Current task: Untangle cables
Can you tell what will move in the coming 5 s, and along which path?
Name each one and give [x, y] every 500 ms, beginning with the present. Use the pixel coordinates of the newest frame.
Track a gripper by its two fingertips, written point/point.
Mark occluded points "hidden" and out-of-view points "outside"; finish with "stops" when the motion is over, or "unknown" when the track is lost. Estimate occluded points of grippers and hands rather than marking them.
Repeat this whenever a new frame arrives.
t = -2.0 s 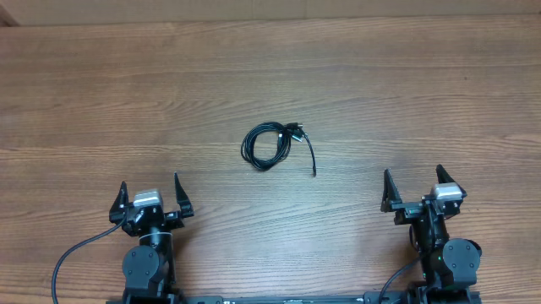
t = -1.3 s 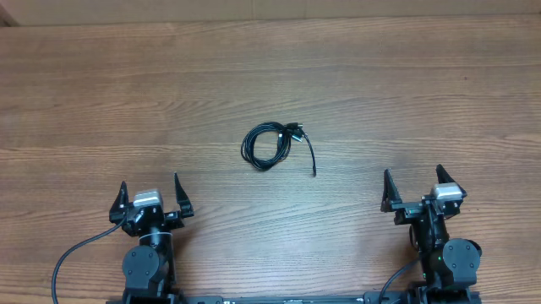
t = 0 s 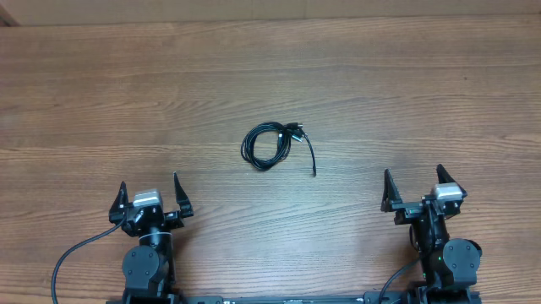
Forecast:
robot's left gripper: [126, 183]/[174, 175] [137, 166]/[189, 171] [129, 168]/[189, 184] [161, 192]/[216, 231] [165, 172]/[210, 174] [218, 171]/[249, 159] [239, 171]/[273, 166] [231, 161]/[261, 152] [246, 158]/[273, 151] [245, 161]/[270, 155] [242, 159]/[263, 153]
robot's right gripper: [389, 171]/[437, 166] [380, 177]/[429, 158] [403, 210]/[454, 184] [408, 289]/[445, 246] [411, 270]/[461, 224] [401, 205]/[447, 176] [403, 202]/[453, 175] [396, 211]/[442, 181] [390, 220]/[433, 184] [387, 225]/[428, 187] [385, 231]/[424, 189]

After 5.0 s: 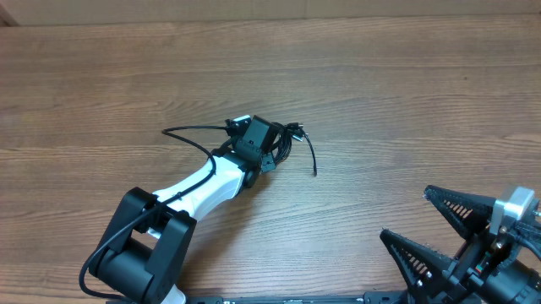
black cable bundle: [275, 146] [277, 147] [283, 127] [284, 125] [297, 138] [308, 167] [311, 173] [341, 125] [346, 109] [342, 109] [332, 108]
robot's left gripper: [242, 159]/[263, 153] [253, 154]/[253, 154] [263, 118]/[263, 118] [270, 106]/[270, 106] [281, 139]/[281, 139] [298, 168]/[299, 168] [291, 164]/[291, 164] [279, 168]/[280, 168] [276, 142]/[278, 144] [259, 100]/[274, 106] [277, 83]/[305, 99]
robot's right gripper: [385, 231]/[424, 189] [383, 234]/[422, 189] [403, 196]/[454, 177] [381, 146]/[424, 145] [332, 146]/[359, 127] [321, 153]/[342, 132] [317, 154]/[318, 153] [353, 115]/[353, 115] [368, 100]/[368, 100] [358, 110]/[358, 110] [356, 98]/[356, 98]

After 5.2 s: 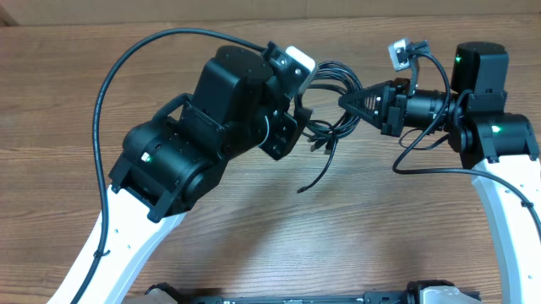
black cable bundle: [326, 106] [324, 109] [317, 105] [307, 114] [310, 141] [324, 135] [332, 124] [336, 111] [341, 97] [325, 109] [304, 126]
robot's left gripper: [283, 94]/[309, 113] [264, 91]/[290, 111] [287, 95]/[288, 95] [277, 102]/[277, 102] [277, 130]/[277, 131] [306, 123]/[306, 123] [306, 128]/[306, 128] [306, 127]/[306, 127] [299, 124]/[299, 124] [244, 141]/[244, 141] [242, 116]/[273, 135]
robot's right gripper: [341, 101]/[341, 101] [338, 104]/[338, 104] [337, 108]/[337, 107] [339, 102]/[366, 91] [334, 112]/[356, 85] [337, 109]/[345, 90] [335, 113]/[349, 84] [342, 95]/[342, 95] [360, 84]/[360, 84] [420, 68]/[420, 68] [367, 91]/[367, 91]

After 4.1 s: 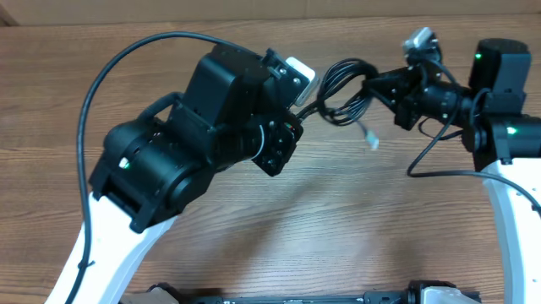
black cable bundle: [341, 95] [321, 112] [300, 130] [279, 148] [278, 142] [277, 137] [256, 117] [254, 103] [225, 68] [275, 83] [274, 103]
robot's left gripper: [296, 124]/[296, 124] [240, 142]/[240, 142] [245, 110]/[276, 129] [250, 104]/[287, 128] [273, 119]/[273, 120] [275, 120]/[275, 120] [237, 100]/[238, 100] [236, 89]/[236, 89] [208, 51]/[208, 51] [267, 67]/[268, 67] [272, 101]/[272, 101]
robot's right gripper: [370, 80]/[370, 80] [415, 68]/[415, 68] [346, 103]/[346, 103] [297, 129]/[297, 129] [299, 119]/[299, 119] [297, 114]/[325, 80] [327, 82]/[358, 55] [319, 80]/[336, 57] [315, 82]/[331, 62] [293, 88]/[312, 69] [299, 87]/[318, 60]

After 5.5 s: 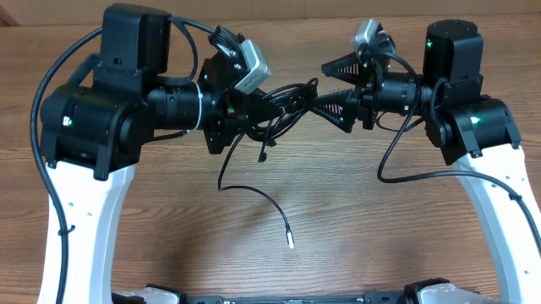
black cable bundle: [273, 123] [270, 123] [271, 112] [269, 111] [268, 114] [274, 114] [281, 114] [286, 108] [291, 103] [308, 89] [325, 80]
robot's left gripper: [280, 109]/[280, 110] [279, 110]/[280, 111] [269, 101]/[269, 102] [260, 100]/[260, 100] [255, 106]/[255, 106] [262, 97]/[263, 97] [263, 93]/[263, 93] [267, 80]/[267, 80] [272, 81]/[272, 81] [270, 86]/[270, 86] [246, 88]/[246, 88]
robot's right gripper: [308, 102]/[321, 71] [308, 98]/[310, 85] [329, 77]/[329, 77] [418, 54]/[418, 54] [379, 69]/[405, 48] [314, 85]/[322, 56] [314, 93]/[319, 52] [313, 91]/[313, 67] [297, 79]/[298, 78] [342, 63]/[342, 62] [405, 37]/[406, 37]

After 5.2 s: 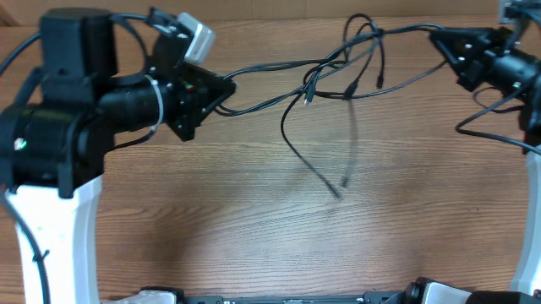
black cable bundle: [330, 80] [507, 72] [376, 76] [347, 99] [302, 129] [308, 122] [306, 145] [320, 131] [337, 118] [355, 106] [329, 130]
robot's left gripper: [230, 86]/[230, 86] [152, 77]/[153, 77] [181, 77]/[190, 81] [252, 95]/[263, 108] [270, 90]/[279, 100] [279, 92]/[279, 92] [271, 93]/[279, 101] [276, 99]/[287, 122] [289, 97]/[296, 115] [283, 102]/[290, 118] [277, 89]/[292, 117]
robot's right gripper: [439, 33]/[439, 33] [528, 37]/[528, 37] [450, 17]/[450, 17] [355, 41]/[355, 41] [331, 64]/[331, 63] [326, 84]/[325, 83] [330, 80]/[330, 80] [332, 59]/[332, 58] [306, 78]/[305, 78] [378, 36]/[378, 36] [341, 55]/[341, 54]

